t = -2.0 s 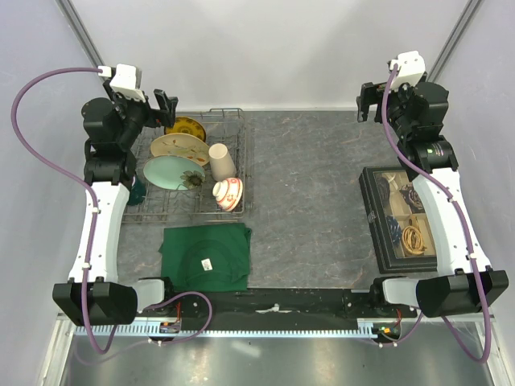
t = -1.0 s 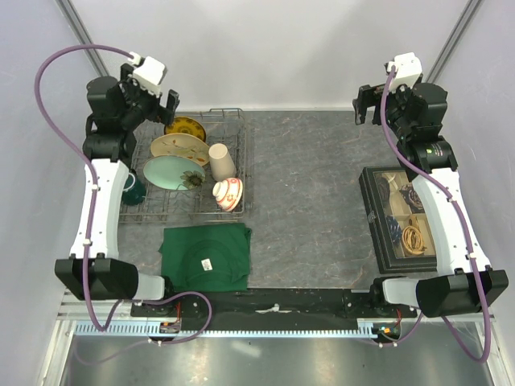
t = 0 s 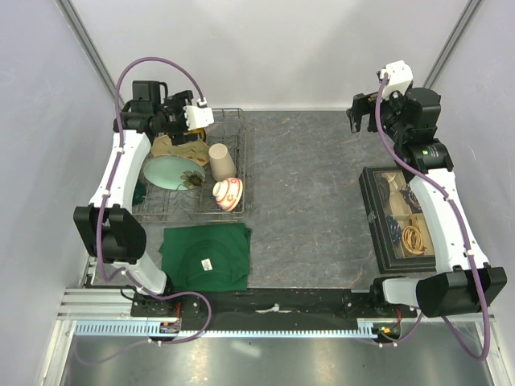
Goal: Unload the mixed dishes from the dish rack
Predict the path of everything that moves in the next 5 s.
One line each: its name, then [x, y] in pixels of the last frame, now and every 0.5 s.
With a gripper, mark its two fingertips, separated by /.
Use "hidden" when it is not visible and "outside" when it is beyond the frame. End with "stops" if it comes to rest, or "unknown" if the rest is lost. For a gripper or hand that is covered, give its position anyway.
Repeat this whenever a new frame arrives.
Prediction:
robot's left gripper: [188, 107]/[194, 133] [189, 121]/[190, 145] [189, 126]/[189, 147] [189, 129]/[188, 144] [188, 133]/[187, 143] [187, 134]/[186, 140] [186, 136]/[186, 139] [186, 136]/[185, 139] [184, 135]/[184, 138] [183, 133]/[183, 135] [182, 131]/[181, 134]
robot's right gripper: [349, 110]/[379, 101] [348, 111]/[378, 101] [346, 116]/[374, 107] [345, 118]/[373, 109] [344, 120]/[373, 111] [344, 122]/[372, 113] stops

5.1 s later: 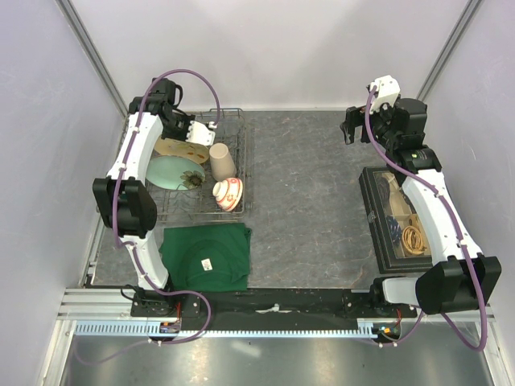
beige plate with bird pattern: [181, 147] [181, 145] [181, 142] [182, 139] [183, 129] [194, 123] [210, 123] [223, 130] [229, 140] [231, 147] [234, 152]
robot's left gripper: [181, 131]/[181, 134] [179, 129]/[179, 131] [178, 125]/[178, 127] [174, 120]/[174, 122] [172, 110]/[173, 112] [182, 98]/[183, 100] [200, 101]/[201, 103] [212, 107]/[213, 109] [218, 120]/[219, 121] [221, 123]/[222, 125] [221, 127]/[222, 128]
robot's right gripper: [342, 124]/[370, 115] [341, 126]/[369, 117] [341, 127]/[368, 117] [340, 128]/[367, 118] [339, 127]/[366, 117] [333, 125]/[358, 115] [311, 124]/[333, 110] [280, 143]/[293, 120] [259, 145]/[267, 123] [249, 144]/[252, 134] [249, 144]/[250, 141]

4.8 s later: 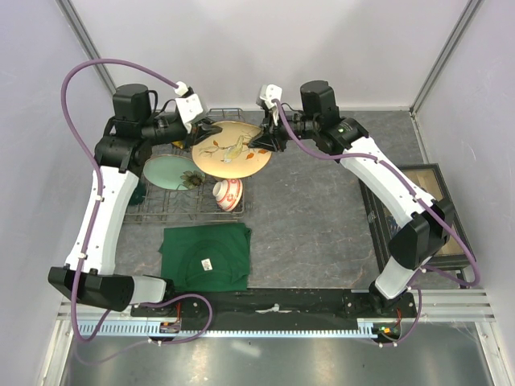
beige plate with bird pattern: [232, 150] [236, 156] [254, 143] [280, 113] [294, 112] [295, 131] [294, 136] [294, 137] stops
robot's left gripper: [221, 125]/[222, 127] [220, 120]/[223, 128] [205, 95]/[222, 127] [197, 96]/[218, 125] [200, 108]/[221, 134] [203, 116]/[222, 141] [203, 121]/[222, 145] [203, 123]/[222, 147] [201, 124]/[220, 149] [194, 122]/[213, 148] [190, 122]/[202, 151]
robot's right gripper: [249, 143]/[250, 140] [250, 146]/[251, 142] [266, 145]/[267, 142] [297, 112]/[300, 111] [306, 118]/[308, 119] [306, 139]/[307, 140] [305, 142]/[306, 144] [304, 144]/[306, 146] [303, 143]/[311, 148] [308, 147]/[318, 151] [312, 143]/[328, 145]

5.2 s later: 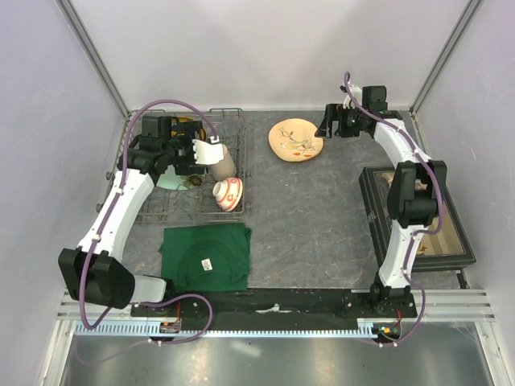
mint green flower plate: [174, 173] [174, 173] [174, 173] [174, 173] [174, 173] [173, 172] [174, 171] [175, 167] [179, 159] [195, 149] [221, 146]
robot's left gripper: [192, 130]/[196, 159] [187, 140]/[184, 168] [184, 142]/[179, 165] [180, 152]/[176, 163] [178, 159]/[176, 163] [177, 161]/[177, 161] [178, 160]/[178, 160] [177, 156]/[177, 156] [173, 145]/[173, 145] [188, 133]/[188, 133] [209, 130]/[209, 130]
robot's right gripper: [316, 135]/[335, 134] [319, 145]/[337, 143] [318, 147]/[336, 144] [318, 149]/[335, 146] [318, 152]/[335, 150] [318, 154]/[333, 152] [317, 155]/[332, 153] [317, 156]/[332, 154] [316, 153]/[331, 151] [286, 149]/[299, 132] [258, 162]/[267, 137]

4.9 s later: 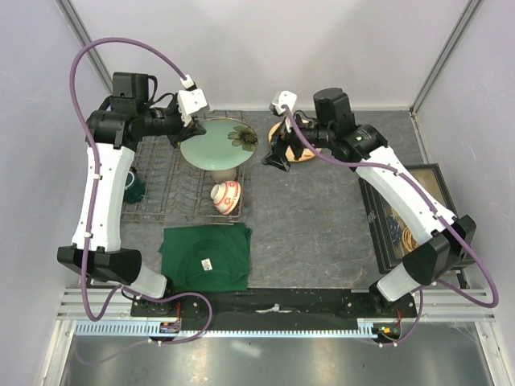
mint green flower plate: [219, 144] [228, 154] [229, 157] [236, 166] [266, 144] [299, 118] [303, 122] [306, 125] [305, 129] stops
robot's left gripper: [205, 129]/[205, 129] [214, 139]/[214, 139] [215, 141]/[215, 141] [210, 126]/[216, 144] [203, 116]/[212, 135] [204, 125]/[213, 143] [205, 128]/[214, 145] [205, 130]/[214, 147] [206, 134]/[215, 150] stops
robot's right gripper: [263, 160]/[273, 136] [246, 159]/[254, 135] [243, 159]/[244, 154] [250, 166]/[251, 162] [277, 139]/[280, 136] [306, 124]/[309, 124] [309, 131]/[311, 132] [311, 134]/[314, 135] [311, 138]/[313, 139] [310, 139]/[315, 141] [309, 141]/[317, 145]

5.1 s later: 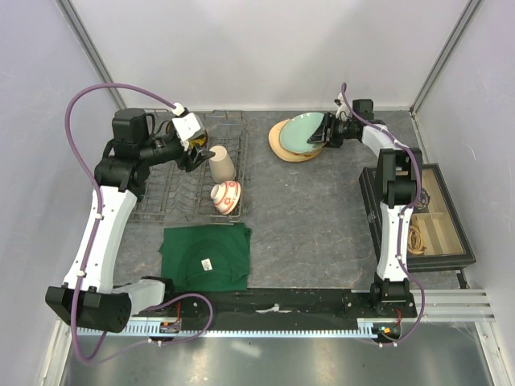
mint green flower plate: [305, 133] [302, 135] [298, 137] stops
small yellow patterned plate: [187, 133] [187, 133] [187, 133] [187, 133] [187, 133] [187, 133] [187, 133] [188, 134] [186, 130] [182, 123] [189, 119]
robot's left gripper: [206, 135]/[215, 152] [205, 135]/[214, 152] [202, 133]/[212, 152] [192, 125]/[198, 148] [199, 104]/[200, 128] [200, 111]/[195, 133] [194, 119]/[189, 135] [192, 123]/[192, 126] [190, 125]/[190, 127] [185, 113]/[184, 114] [182, 102]/[182, 104]
robot's right gripper: [309, 142]/[318, 145] [314, 145]/[324, 147] [318, 142]/[329, 142] [316, 138]/[333, 131] [313, 155]/[330, 145] [315, 160]/[333, 148] [314, 164]/[331, 152] [314, 166]/[331, 154] [314, 167]/[331, 156] [313, 167]/[330, 156] [297, 151]/[313, 137]

